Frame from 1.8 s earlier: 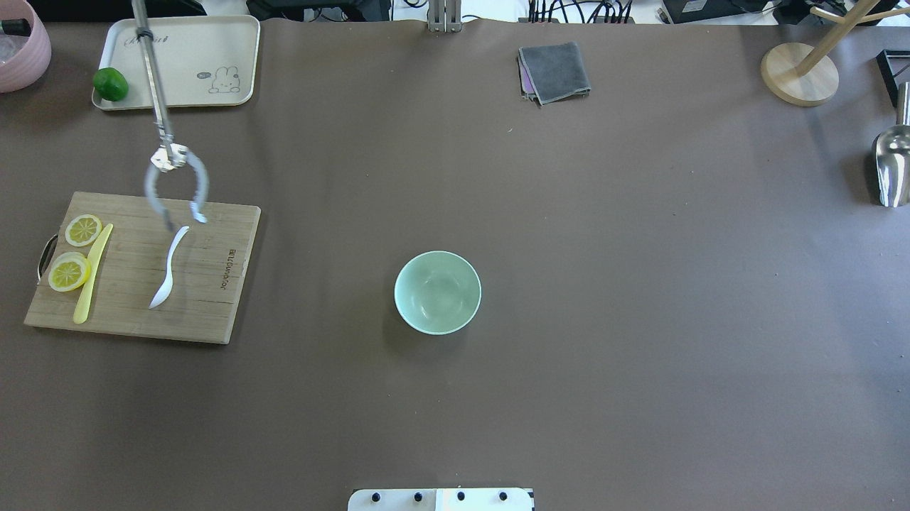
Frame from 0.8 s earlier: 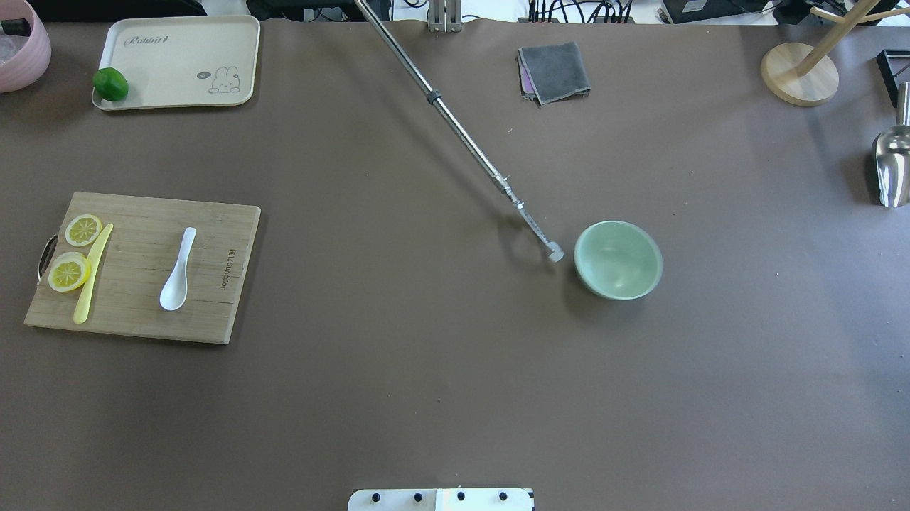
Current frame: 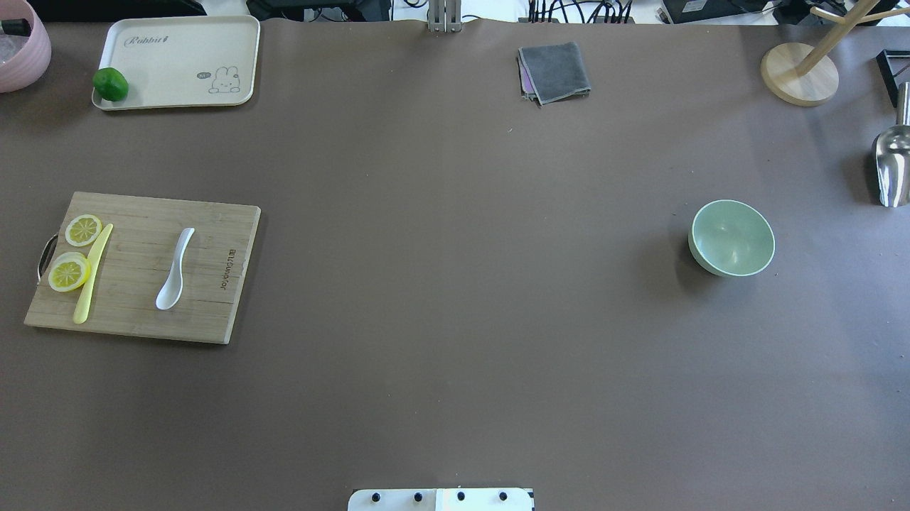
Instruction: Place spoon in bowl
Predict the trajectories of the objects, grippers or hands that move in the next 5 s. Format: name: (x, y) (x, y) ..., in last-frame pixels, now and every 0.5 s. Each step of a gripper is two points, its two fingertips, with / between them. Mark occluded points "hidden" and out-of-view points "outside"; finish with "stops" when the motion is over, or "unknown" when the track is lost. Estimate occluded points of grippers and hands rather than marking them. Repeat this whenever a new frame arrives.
white ceramic spoon: (175, 273) (176, 273) (176, 273) (176, 273) (175, 273) (174, 273) (173, 273) (175, 273) (175, 273) (177, 273) (201, 278)
light green bowl: (731, 238) (731, 238) (731, 238) (731, 238) (731, 238) (731, 238) (731, 239) (716, 239) (644, 217) (563, 236) (511, 261)
robot's left gripper: outside outside outside outside (8, 184)/(57, 189) (83, 194)/(132, 196) (100, 202)/(149, 204) (117, 215)/(166, 216) (158, 241)/(202, 243) (180, 252)/(210, 254) (206, 246)/(215, 246)
robot's right gripper: outside outside outside outside (895, 218)/outside (784, 219)/(832, 220) (763, 239)/(803, 240) (763, 241)/(765, 241) (680, 223)/(682, 223) (601, 246)/(603, 246) (547, 273)/(549, 273)

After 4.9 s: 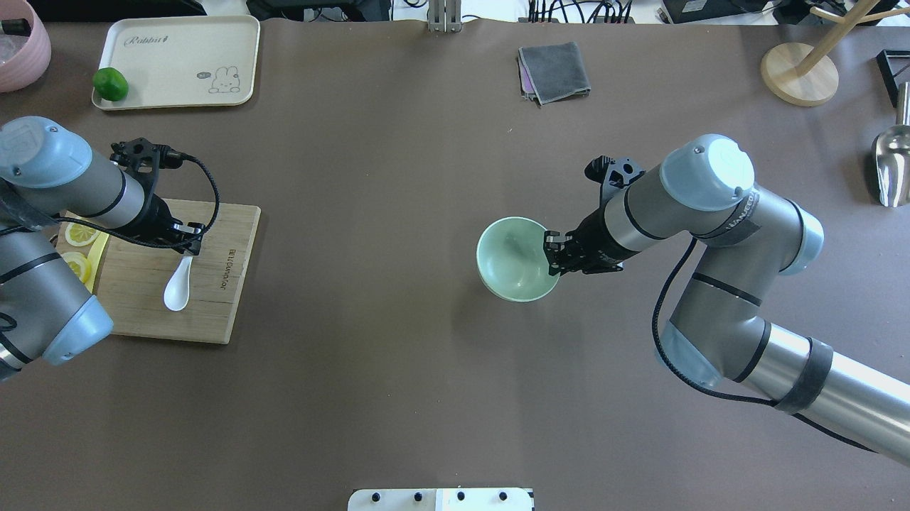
white ceramic spoon: (181, 275) (275, 289) (369, 303) (445, 325) (453, 313) stops
light green bowl: (518, 258) (487, 272) (457, 286) stops
robot's left gripper: (196, 248)/(213, 249) (266, 227)/(269, 227) (383, 259)/(386, 259) (453, 284)/(457, 283) (436, 268)/(469, 266) (311, 213)/(358, 213) (116, 181)/(160, 192) outside outside outside outside
robot's right gripper: (558, 267)/(560, 268) (505, 288)/(507, 288) (489, 282)/(513, 287) (572, 240)/(623, 251) (640, 233)/(691, 243) (705, 226)/(756, 232) (807, 222)/(860, 219) outside outside outside outside

